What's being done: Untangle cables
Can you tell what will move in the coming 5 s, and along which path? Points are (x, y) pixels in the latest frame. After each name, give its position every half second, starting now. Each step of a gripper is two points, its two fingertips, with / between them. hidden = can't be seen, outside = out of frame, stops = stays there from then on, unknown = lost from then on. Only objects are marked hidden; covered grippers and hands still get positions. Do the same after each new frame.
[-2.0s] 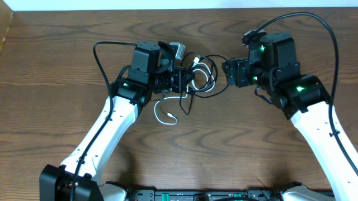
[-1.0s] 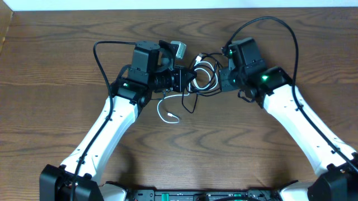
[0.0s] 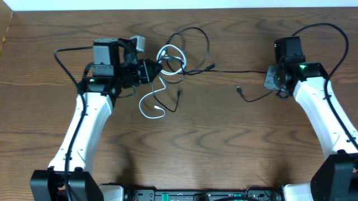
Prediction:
white cable: (164, 75) (137, 78) (117, 83) (112, 91) (125, 95) (156, 91) (185, 87) (190, 86) (197, 87) stops
black cable with small plugs: (179, 66) (157, 69) (148, 75) (150, 85) (152, 90) (176, 88) (200, 85) (204, 85) (208, 87) stops
black cable with large USB plug: (213, 78) (206, 77) (204, 79) (201, 87) (193, 95) (203, 98) (226, 102) (228, 102) stops
robot's left gripper: (158, 66)/(159, 66) (124, 69)/(124, 68) (96, 72)/(96, 72) (93, 78)/(93, 78) (114, 79)/(115, 79) (163, 68)/(163, 68) (190, 66)/(190, 66) (197, 66)/(197, 66) (203, 68)/(204, 68) stops
robot's right gripper: (280, 82)/(280, 82) (290, 85)/(290, 85) (306, 89)/(306, 89) (313, 89)/(313, 89) (285, 77)/(299, 82) (250, 77)/(269, 76) (221, 85)/(235, 76) (209, 84)/(222, 73) (213, 74)/(216, 73) (221, 74)/(221, 74) (212, 74)/(228, 68)

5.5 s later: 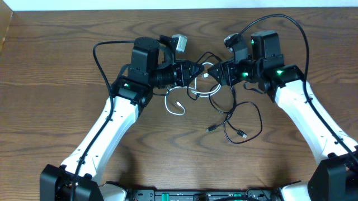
white cable: (196, 88) (196, 87) (196, 89) (202, 85) (223, 75) (246, 65) (270, 67) (303, 74) (319, 79) (296, 78) (255, 65)
black cable with small plugs: (207, 87) (207, 87) (206, 87) (205, 90) (205, 93) (206, 95) (206, 95) stops
black cable with large USB plug: (229, 104) (229, 104) (228, 104) (228, 106) (232, 106) (235, 106) (237, 105) (238, 104) (242, 103) stops
robot's left gripper: (203, 67)/(203, 68) (203, 68)/(204, 68) (200, 67)/(201, 68) (192, 64)/(198, 65) (186, 72)/(193, 72) (181, 78)/(188, 79) (181, 81)/(188, 82) (180, 81)/(187, 83) (180, 82)/(186, 83) (179, 89)/(185, 90) (179, 87)/(185, 88)
robot's right gripper: (208, 70)/(222, 65) (211, 66)/(211, 66) (212, 71)/(212, 71) (222, 68)/(222, 68) (229, 64)/(229, 64) (268, 40)/(268, 40) (296, 21)/(296, 21) (354, 16)/(354, 16) outside (332, 37)/(332, 37) (257, 38)/(257, 38)

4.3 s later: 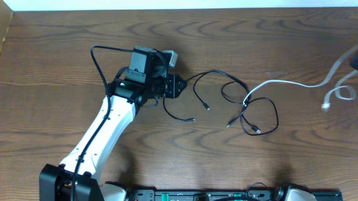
white cable: (316, 83) (257, 69) (251, 58) (246, 52) (244, 65) (228, 77) (241, 102) (229, 91) (244, 78) (278, 80) (314, 86)
robot's left gripper: (179, 83)/(186, 84) (179, 87)/(185, 88) (171, 83)/(177, 84) (169, 83)/(176, 84) (169, 84)/(176, 84) (169, 85)/(175, 85) stops
robot's right gripper: outside (274, 36)/(274, 36) (254, 23)/(254, 23) (261, 11)/(261, 11) (253, 35)/(253, 35) (225, 51)/(225, 51) (257, 71)/(257, 71) (235, 53)/(235, 53) (250, 32)/(250, 32) (335, 36)/(335, 36) outside

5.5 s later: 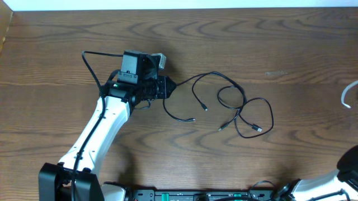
robot's left gripper: (169, 85)/(175, 85) (170, 81)/(176, 82) (170, 81)/(176, 82) (170, 83)/(176, 83) (170, 83)/(176, 83) (170, 89)/(176, 89) (171, 90)/(177, 90) (172, 90)/(177, 90) (173, 93)/(178, 93) (177, 95)/(182, 95) (177, 95)/(182, 95)
robot's right gripper: outside outside outside outside outside outside outside (302, 61)/(325, 77) (261, 67)/(287, 75) (240, 90)/(266, 96) (231, 99)/(247, 103)

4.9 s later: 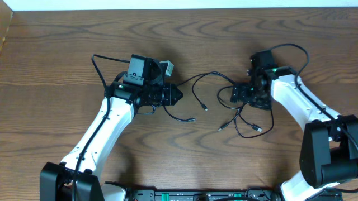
black cable with small plugs: (208, 97) (199, 98) (191, 102) (188, 105) (188, 105) (187, 106) (187, 106) (189, 104) (190, 104) (192, 105) (195, 106)
black cable with large USB plug: (240, 104) (232, 102) (217, 96) (205, 92) (204, 92) (204, 93) (204, 94) (205, 93) (208, 92) (210, 93) (211, 93)
robot's left gripper: (177, 95)/(182, 95) (177, 95)/(182, 95) (175, 96)/(184, 96) (175, 95)/(185, 95) (177, 93)/(186, 94) (178, 85)/(188, 86) (181, 81)/(182, 81) (177, 78)/(186, 79) (177, 77)/(186, 79) (181, 76)/(191, 82) (188, 80)/(189, 81)
robot's right gripper: (231, 99)/(253, 105) (233, 99)/(233, 99) (216, 90)/(216, 90) (215, 80)/(215, 80) (211, 83)/(211, 83) (209, 84)/(209, 84) (210, 84)/(210, 84) (209, 85)/(209, 85) (217, 82)/(217, 82) stops

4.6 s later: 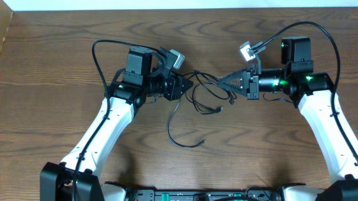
black cable with small plugs: (193, 105) (196, 107) (199, 108) (201, 110) (200, 112) (199, 115) (197, 117) (198, 118) stops
black cable with large USB plug: (210, 93) (211, 93) (212, 94) (212, 95) (209, 95) (213, 97) (222, 100) (221, 103) (218, 106) (216, 108) (215, 108)
robot's left gripper: (183, 77)/(192, 83) (188, 81)/(189, 81) (188, 81)/(189, 81) (188, 83)/(189, 83) (190, 85)/(190, 86) (184, 84)/(185, 85) (193, 89)/(194, 89) (201, 92)/(202, 93) (201, 90)/(201, 91) stops
robot's right gripper: (219, 82)/(219, 82) (218, 84)/(218, 84) (218, 85)/(218, 85) (219, 86)/(219, 86) (219, 86)/(219, 86) (233, 91)/(233, 91) (252, 87)/(264, 89) (234, 95)/(258, 98) (236, 92)/(256, 91) (219, 104)/(233, 100) (219, 100)/(236, 97)

